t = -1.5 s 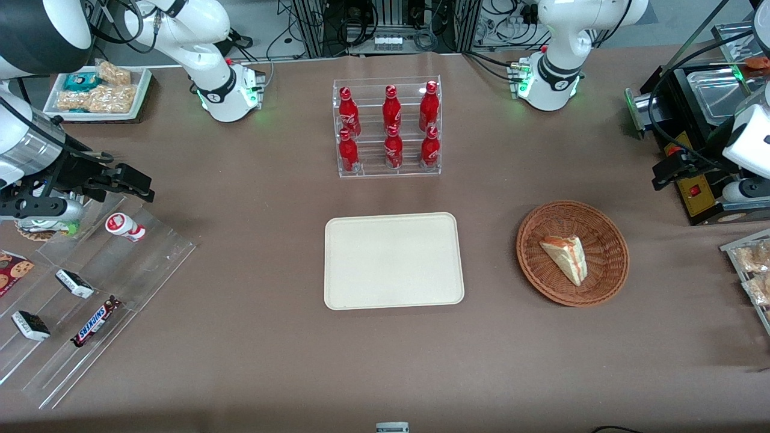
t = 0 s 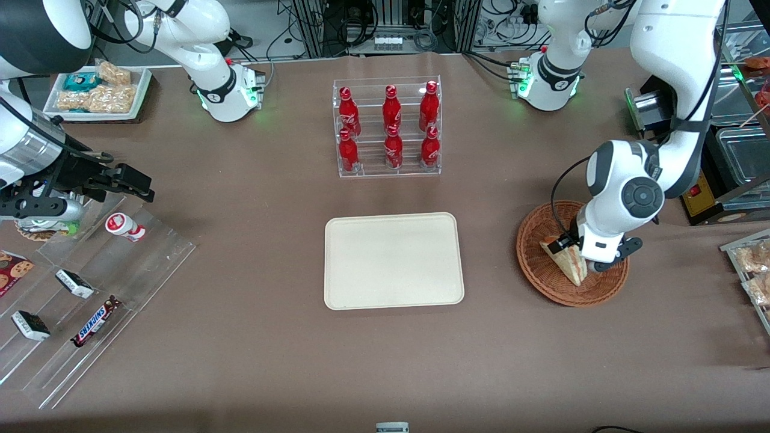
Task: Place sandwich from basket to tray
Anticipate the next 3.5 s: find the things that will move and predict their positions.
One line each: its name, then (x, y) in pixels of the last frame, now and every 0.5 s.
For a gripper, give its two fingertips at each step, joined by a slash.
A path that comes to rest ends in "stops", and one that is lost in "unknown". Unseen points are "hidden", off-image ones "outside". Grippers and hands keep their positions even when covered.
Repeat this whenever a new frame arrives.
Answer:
wrapped triangular sandwich: (567, 257) (572, 262) (505, 255) (434, 261) (404, 265) stops
right gripper: (581, 250)/(571, 262) (585, 256)/(575, 268) (514, 248)/(501, 256) (443, 255)/(427, 257) (413, 258)/(395, 258) (432, 261)/(413, 258) (517, 227)/(506, 230) (622, 179)/(622, 191)

